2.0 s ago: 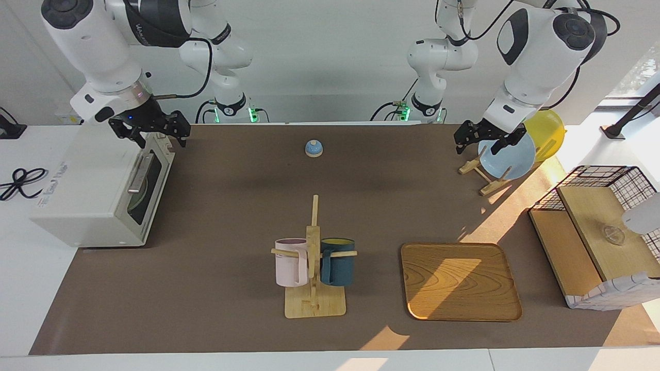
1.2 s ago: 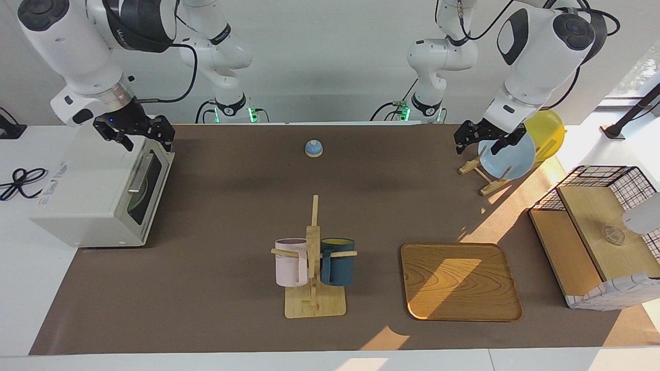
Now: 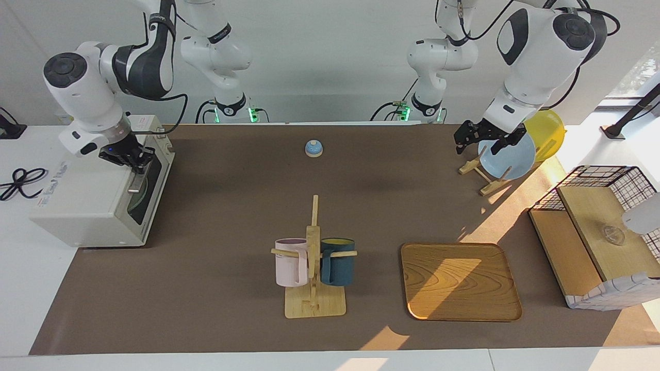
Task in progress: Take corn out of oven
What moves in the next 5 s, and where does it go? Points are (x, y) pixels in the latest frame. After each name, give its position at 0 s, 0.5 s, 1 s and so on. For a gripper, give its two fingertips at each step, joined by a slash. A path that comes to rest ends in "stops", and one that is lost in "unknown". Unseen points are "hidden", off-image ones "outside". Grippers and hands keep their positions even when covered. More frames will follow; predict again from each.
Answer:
oven door with glass window: (148, 190) (149, 190) (168, 196) (171, 198) (174, 199) (177, 201) stops
pale green plate: hidden hidden (134, 193) (137, 193) (141, 193) (144, 193) stops
yellow corn cob: hidden hidden (136, 189) (140, 189) (145, 189) (149, 189) stops
robot's right gripper: (139, 171)/(140, 171) (143, 172)/(143, 172) (187, 189)/(187, 189) (210, 212)/(211, 211) (210, 212)/(211, 211) (207, 212)/(214, 211) (212, 212)/(212, 212) (181, 177)/(182, 177) (178, 194)/(196, 194) (177, 194)/(197, 194) (174, 195)/(191, 194)

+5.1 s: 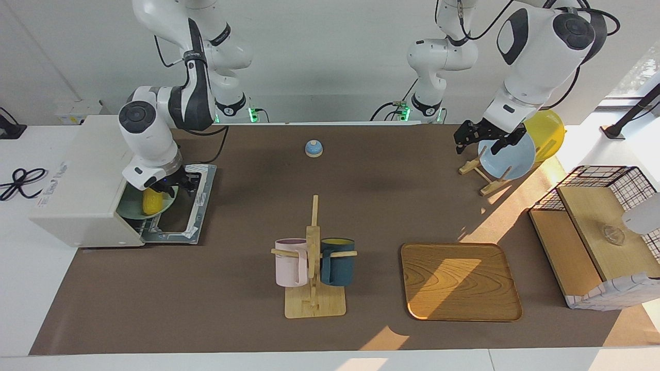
pale green plate: (147, 194) (150, 198) (188, 199) (244, 190) (293, 200) (307, 202) stops
yellow corn cob: (154, 190) (158, 193) (189, 195) (235, 190) (286, 199) (303, 200) stops
robot's left gripper: (461, 151)/(493, 152) (461, 151)/(493, 152) (461, 151)/(493, 152) (461, 152)/(493, 152) (465, 153)/(497, 152) (468, 157)/(500, 157) (465, 159)/(498, 159) (430, 163)/(464, 165) (371, 192)/(402, 197) (316, 206)/(346, 212) (299, 214)/(328, 220)
robot's right gripper: (174, 195)/(190, 194) (180, 194)/(183, 193) (215, 186)/(216, 186) (275, 184)/(276, 184) (322, 199)/(323, 199) (329, 200)/(335, 201) (292, 207)/(294, 207) (239, 210)/(240, 210) (221, 212)/(221, 212) (209, 211)/(210, 211) (199, 199)/(200, 199)

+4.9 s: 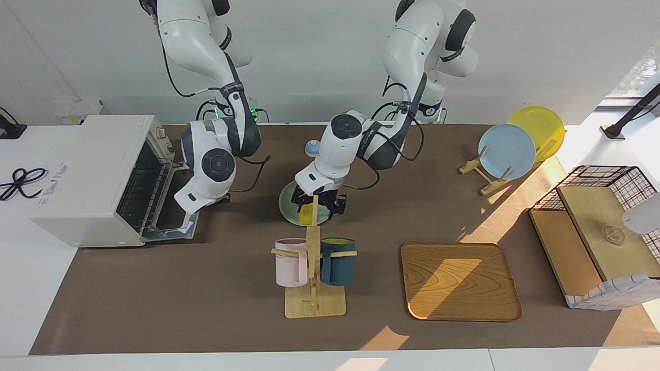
oven door with glass window: (177, 200) (161, 194) (148, 190) stops
yellow corn cob: (305, 201) (305, 201) (305, 201) (306, 201) (313, 203) (350, 213) (435, 248) (459, 279) stops
robot's left gripper: (300, 213)/(328, 219) (300, 215)/(327, 220) (298, 212)/(325, 218) (295, 208)/(321, 213) (300, 209)/(316, 212) (341, 220)/(359, 221) (429, 259)/(448, 258) (452, 290)/(470, 289) (450, 290)/(475, 290) (468, 254)/(502, 255) (491, 180)/(527, 180)
robot's right gripper: (204, 204)/(205, 204) (154, 176)/(154, 176) (154, 167)/(157, 167) (155, 140)/(179, 139) (144, 148)/(180, 146) (143, 153)/(179, 151) (149, 149)/(185, 146) stops

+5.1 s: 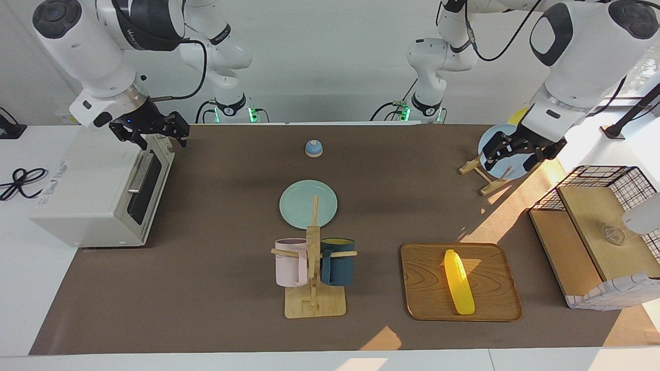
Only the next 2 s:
robot's left gripper: (491, 169)/(527, 169) (473, 133)/(506, 132) (473, 138)/(506, 138) (474, 145)/(507, 145) (478, 146)/(511, 145)

